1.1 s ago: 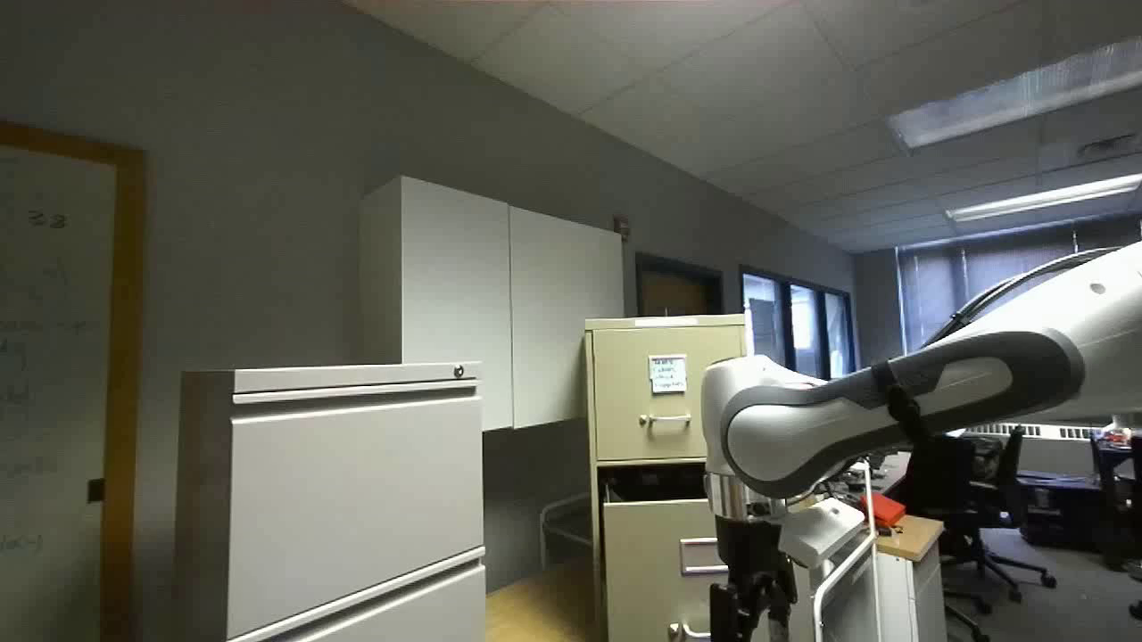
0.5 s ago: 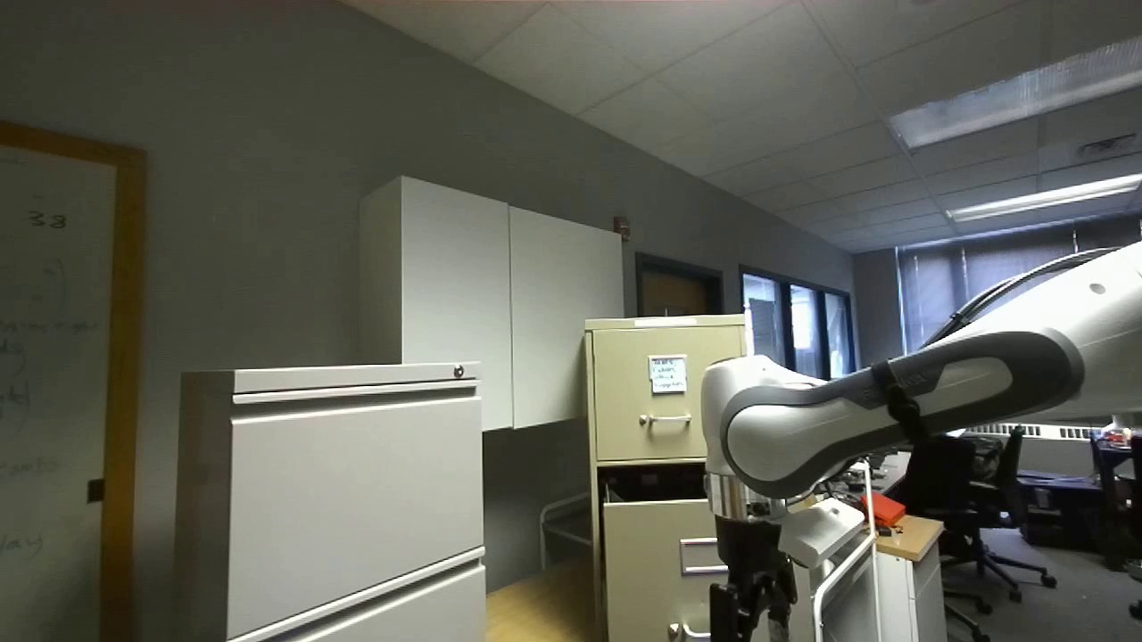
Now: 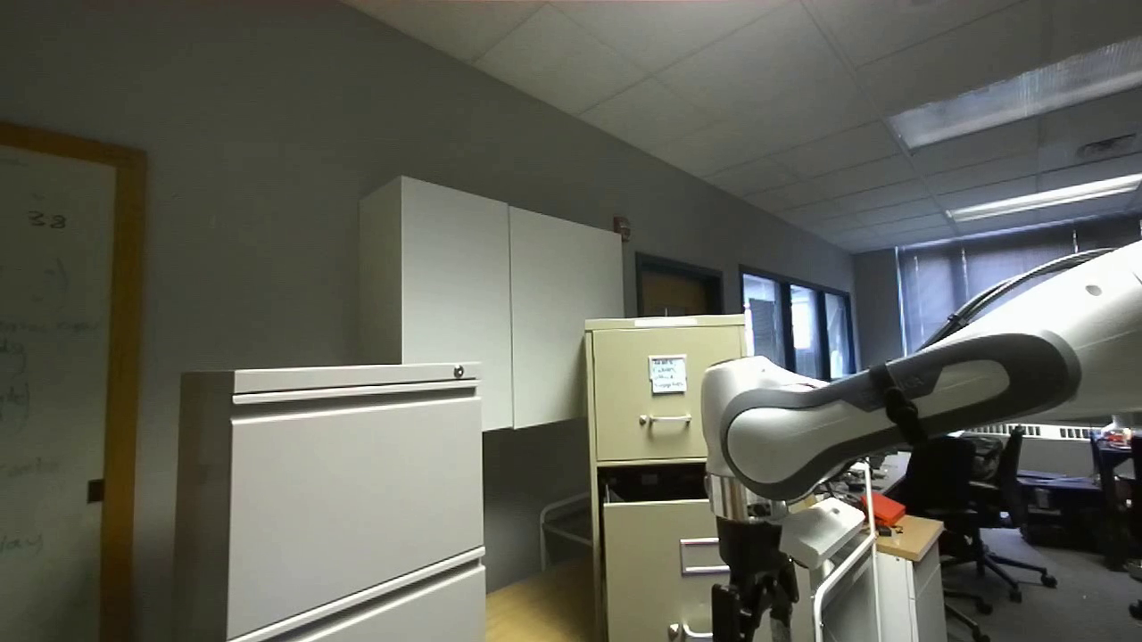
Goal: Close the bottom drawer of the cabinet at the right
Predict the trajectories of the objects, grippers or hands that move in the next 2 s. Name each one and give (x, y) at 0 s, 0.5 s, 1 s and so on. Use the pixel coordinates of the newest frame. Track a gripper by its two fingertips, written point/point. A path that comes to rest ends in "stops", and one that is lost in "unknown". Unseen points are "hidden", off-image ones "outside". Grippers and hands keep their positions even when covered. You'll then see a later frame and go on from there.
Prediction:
gripper: outside (778, 608)/outside (731, 633)/outside outside (655, 581)/(655, 581)

